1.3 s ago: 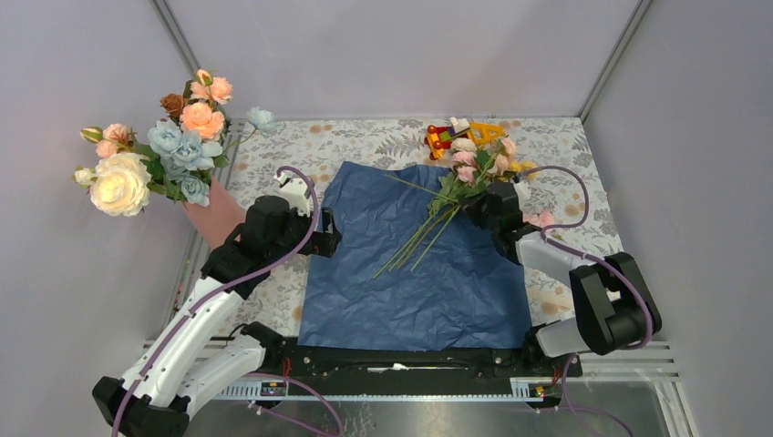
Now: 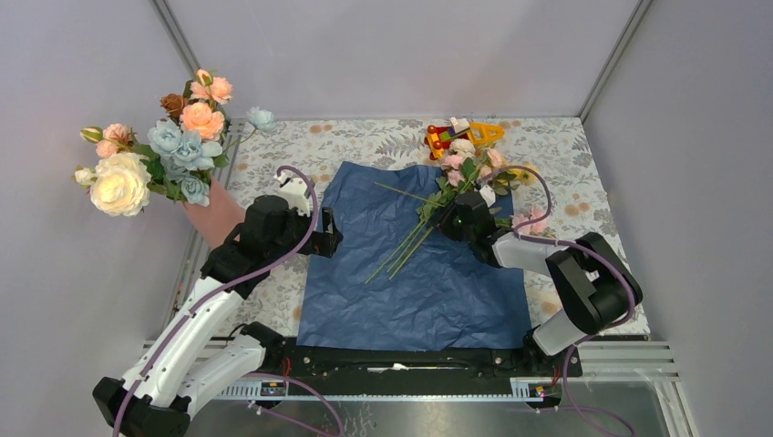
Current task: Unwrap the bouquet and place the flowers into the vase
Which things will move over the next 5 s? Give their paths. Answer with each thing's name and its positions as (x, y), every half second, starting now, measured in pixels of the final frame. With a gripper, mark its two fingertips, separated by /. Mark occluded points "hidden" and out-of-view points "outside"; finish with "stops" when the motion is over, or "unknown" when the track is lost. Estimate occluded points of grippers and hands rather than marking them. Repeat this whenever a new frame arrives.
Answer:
peach rose stem: (455, 202) (450, 199) (445, 196) (440, 189) (436, 164) (402, 189) (385, 199) (376, 192) (297, 159) (211, 124) (209, 110)
robot's left gripper: (308, 228)/(341, 235) (308, 228)/(341, 235) (308, 228)/(341, 235) (310, 228)/(342, 234) (351, 214)/(371, 222) (394, 204)/(407, 219) (393, 193)/(401, 200) (390, 195)/(391, 195) (303, 156)/(304, 156) (223, 124)/(225, 124) (232, 94)/(234, 94)
robot's right gripper: (431, 218)/(437, 222) (429, 221)/(433, 223) (429, 218)/(431, 219) (419, 218)/(420, 219) (417, 217)/(418, 216) (402, 252)/(402, 251) (393, 264)/(393, 262) (394, 263)/(396, 257) (424, 237)/(451, 226) (457, 220)/(484, 221) (449, 226)/(473, 227)

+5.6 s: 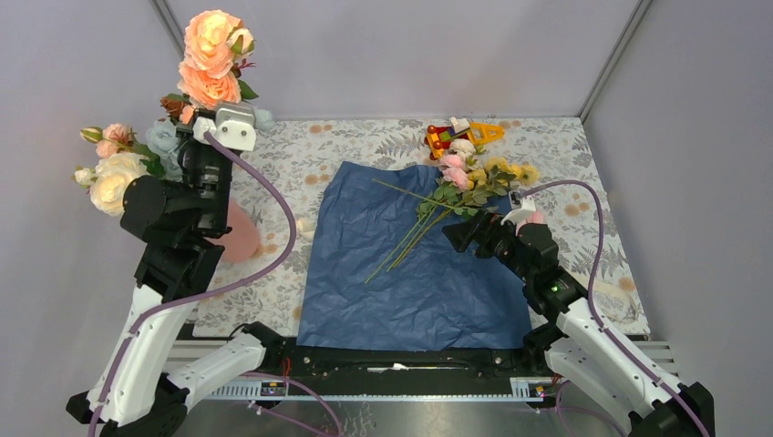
peach rose stem: (216, 98) (211, 106) (206, 114) (199, 119) (189, 118) (185, 122) (180, 134) (170, 140) (161, 136) (152, 134) (164, 140)
robot's left gripper: (217, 83)/(219, 84) (231, 102)/(232, 103) (218, 104)/(220, 105) (217, 112)/(219, 113) (207, 112)/(209, 112) (197, 118)/(198, 118) (195, 138)/(197, 138) (187, 141)/(188, 140) (174, 136)/(176, 136) (168, 140)/(170, 139) (178, 147)/(179, 147)
robot's right gripper: (444, 227)/(468, 230) (443, 230)/(466, 232) (443, 230)/(466, 233) (443, 233)/(465, 235) (441, 238)/(463, 241) (441, 240)/(463, 243) stops

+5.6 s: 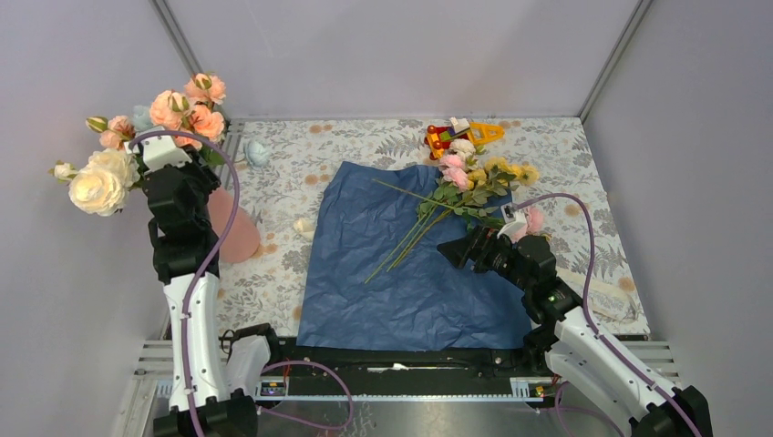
peach rose stem: (186, 150) (201, 156) stops
robot's left gripper: (184, 165)/(200, 158) (194, 192)/(232, 176) (199, 198)/(240, 184) (230, 209)/(270, 203) (279, 229)/(314, 234) (290, 228)/(325, 234) stops
robot's right gripper: (439, 246)/(458, 246) (439, 245)/(459, 246) (440, 248)/(460, 249) (448, 248)/(470, 249) (467, 240)/(490, 251) (467, 228)/(483, 244) (459, 218)/(470, 235) (445, 205)/(454, 220) (444, 202)/(448, 213) stops

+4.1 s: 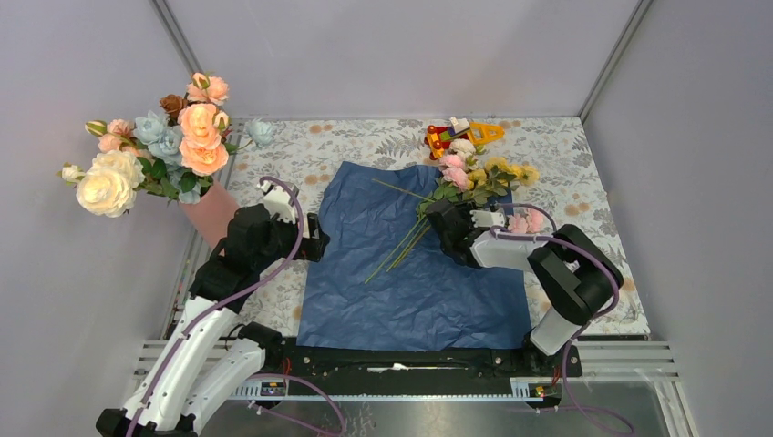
pink rose stem: (477, 215) (478, 211) (480, 206) (482, 203) (483, 210) (484, 212) (484, 212) (485, 207) (491, 201) (478, 190) (466, 178)
robot's left gripper: (295, 230)/(329, 237) (295, 230)/(329, 237) (295, 230)/(329, 237) (295, 230)/(329, 237) (295, 230)/(329, 237) (295, 230)/(329, 237) (295, 230)/(329, 237) (295, 229)/(328, 237) (295, 229)/(328, 237) (294, 229)/(327, 237) (320, 229)/(349, 241)
robot's right gripper: (445, 203)/(449, 214) (450, 202)/(452, 211) (449, 203)/(450, 208) (455, 206)/(455, 207) (460, 208)/(461, 213) (458, 209)/(460, 214) (457, 209)/(458, 213) (460, 208)/(460, 209) (471, 211)/(471, 211) (484, 202)/(484, 202) (472, 205)/(472, 205)

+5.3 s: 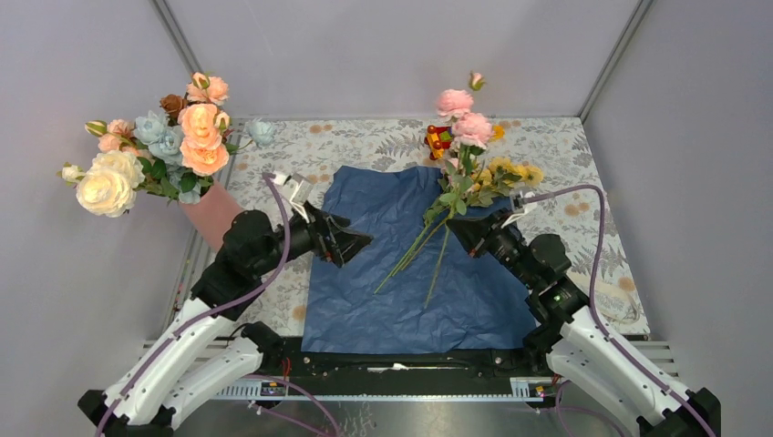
pink rose stem: (459, 173) (400, 199) (391, 204) (394, 204) (382, 191) (339, 169) (278, 151) (216, 134) (177, 122) (159, 114) (142, 106)
robot's left gripper: (352, 221)/(374, 236) (401, 224)/(414, 239) (407, 218)/(414, 225) (410, 221)/(410, 221) (400, 215)/(400, 216) (352, 191)/(353, 192) (306, 175)/(307, 175) (235, 153)/(237, 153) (193, 131)/(195, 131) (168, 103)/(170, 103) (161, 99)/(163, 99)
robot's right gripper: (448, 220)/(448, 220) (410, 253)/(410, 253) (407, 261)/(407, 260) (407, 261)/(407, 261) (411, 263)/(420, 243) (431, 245)/(457, 235) (472, 221)/(498, 227) (476, 222)/(500, 230) (474, 223)/(497, 233) stops

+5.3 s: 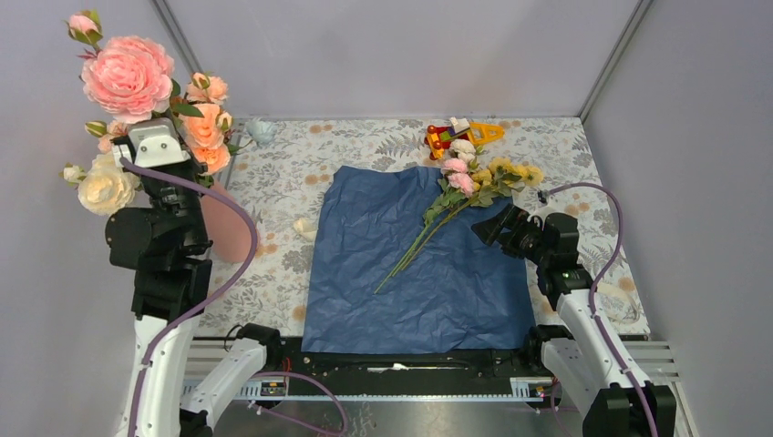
peach rose stem: (209, 158) (211, 158) (210, 158) (212, 157) (214, 158) (220, 152) (220, 144) stops
pink rose stem: (147, 115) (150, 136) (149, 155) (162, 158) (168, 164) (176, 167) (191, 166) (193, 168) (193, 170) (199, 173) (205, 175)
robot's left gripper: (165, 108)/(166, 108) (167, 131)/(168, 131) (169, 153)/(170, 152) (183, 160)/(184, 160) (190, 168)/(191, 168) (200, 180)/(201, 180) (199, 187)/(207, 184) (201, 184)/(203, 184) (197, 188)/(198, 187) (195, 198)/(207, 192) (187, 202)/(216, 189)

